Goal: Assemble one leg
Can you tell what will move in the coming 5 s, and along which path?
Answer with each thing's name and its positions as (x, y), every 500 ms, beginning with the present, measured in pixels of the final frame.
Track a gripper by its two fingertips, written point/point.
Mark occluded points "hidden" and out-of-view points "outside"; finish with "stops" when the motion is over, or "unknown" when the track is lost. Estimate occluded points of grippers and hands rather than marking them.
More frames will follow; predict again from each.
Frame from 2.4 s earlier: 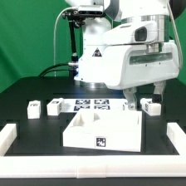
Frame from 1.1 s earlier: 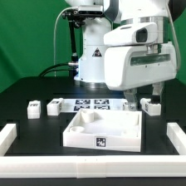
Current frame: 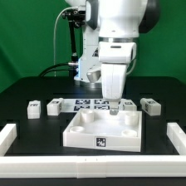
white square tabletop: (105, 130) (105, 130) (105, 130) (106, 132) (107, 132) (122, 136) (135, 140) (137, 140) stops
gripper: (114, 113)/(115, 105) (103, 120)/(105, 111) (105, 125)/(107, 114) (106, 121)/(106, 119) (106, 120)/(106, 119) (112, 123)/(112, 122) (126, 127)/(125, 126) (127, 132)/(124, 122) (127, 133)/(123, 121) (126, 117)/(127, 108) (128, 109)/(132, 101)

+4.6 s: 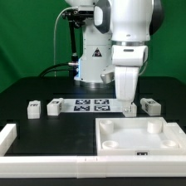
white table leg with tags: (151, 107) (151, 107) (151, 107) (151, 107) (151, 107) (151, 107) (151, 107) (152, 106) (152, 106) (152, 103) (153, 94)
gripper: (127, 112)/(129, 104) (127, 109)/(134, 101) (125, 104)/(145, 99) (142, 99)/(163, 96) (144, 100)/(163, 96) (145, 99)/(164, 94) (144, 107)/(163, 102) (145, 109)/(161, 105) (149, 108)/(157, 106) (149, 108)/(157, 106) (148, 91)/(157, 89)

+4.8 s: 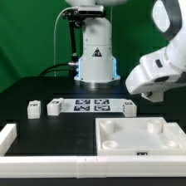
white table leg with tags: (153, 94) (154, 94) (145, 91) (131, 89) (137, 91) (159, 98) (166, 100) (172, 107) (172, 117) (168, 118) (171, 122)
gripper: (149, 96)/(158, 94) (150, 95)/(160, 94) (141, 90)/(151, 89) (119, 82)/(131, 81) (126, 90)/(138, 90) (155, 97)/(166, 96) (154, 98)/(166, 96) (169, 102)/(182, 99) (167, 113)/(180, 110) (159, 114)/(172, 113) (165, 115)/(178, 114)

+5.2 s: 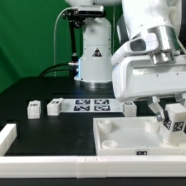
white square tabletop: (136, 139) (134, 140) (131, 140) (129, 141) (129, 141) (129, 141) (129, 141) (130, 141) (131, 141) (132, 141) (135, 140)
white table leg with tags: (174, 124) (171, 125) (169, 126) (167, 127) stops
gripper: (166, 120)/(179, 119) (162, 122)/(175, 120) (159, 122)/(172, 121) (151, 125)/(179, 121) (151, 125)/(179, 121) (154, 116)/(184, 109) (152, 117)/(184, 109) (149, 122)/(181, 114) (158, 120)/(172, 116) (159, 119)/(175, 117) (160, 117)/(175, 119)

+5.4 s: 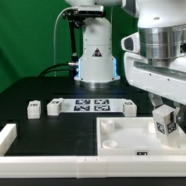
white table leg with tags: (167, 126) (165, 126) (164, 126) (163, 127) (164, 128) (164, 130) (165, 130) (166, 130) stops
gripper: (163, 115)/(174, 120) (169, 115)/(176, 121) (161, 113)/(184, 124) (152, 117)/outside (146, 123)/(182, 119) (149, 124)/(184, 120) (149, 132)/outside (159, 131)/(175, 130) (158, 132)/(175, 131) (156, 130)/(171, 133) (161, 126)/(169, 131)

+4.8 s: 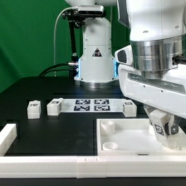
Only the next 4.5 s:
white table leg with tags: (165, 129) (171, 129) (174, 129) (175, 129) (175, 129) (175, 129) (173, 128) stops
gripper: (158, 126)/(169, 131) (170, 125)/(173, 132) (177, 126)/(176, 134) (174, 122)/(180, 138) (165, 125)/outside (157, 127)/outside (157, 129)/outside (163, 129)/(180, 129) (163, 128)/(179, 131) (167, 127)/(174, 133)

